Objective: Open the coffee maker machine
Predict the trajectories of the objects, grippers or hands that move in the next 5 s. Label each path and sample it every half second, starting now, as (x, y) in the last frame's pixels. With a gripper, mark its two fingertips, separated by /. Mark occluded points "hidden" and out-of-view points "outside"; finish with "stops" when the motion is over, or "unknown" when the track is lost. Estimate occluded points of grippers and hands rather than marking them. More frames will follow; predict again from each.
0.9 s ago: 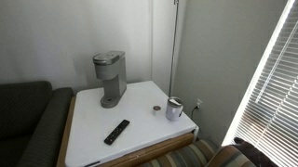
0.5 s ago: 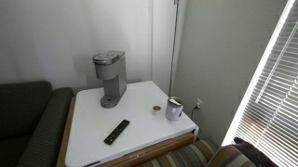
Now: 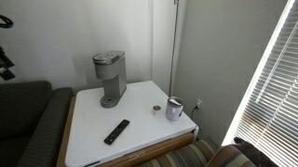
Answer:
gripper: (13, 75)/(11, 65) (20, 76)/(18, 65) (37, 71)/(24, 64) (69, 68)/(51, 64) (69, 68)/(51, 63) (74, 60)/(54, 57) (81, 50)/(59, 49) (104, 68)/(84, 69) (109, 70)/(99, 71) (107, 68)/(107, 68) (106, 67)/(106, 67)

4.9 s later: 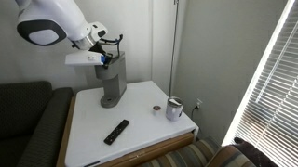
gray coffee maker lid: (107, 58) (106, 58) (106, 58) (105, 56) (105, 54) stops
gripper: (107, 67)/(106, 67) (105, 66)/(105, 66) (103, 59)/(103, 59) (103, 56)/(103, 56) (104, 53)/(104, 53) (106, 48)/(106, 48) (107, 39)/(107, 39) (107, 36)/(107, 36) (111, 31)/(102, 33) (113, 23)/(96, 26) (112, 22)/(95, 25)

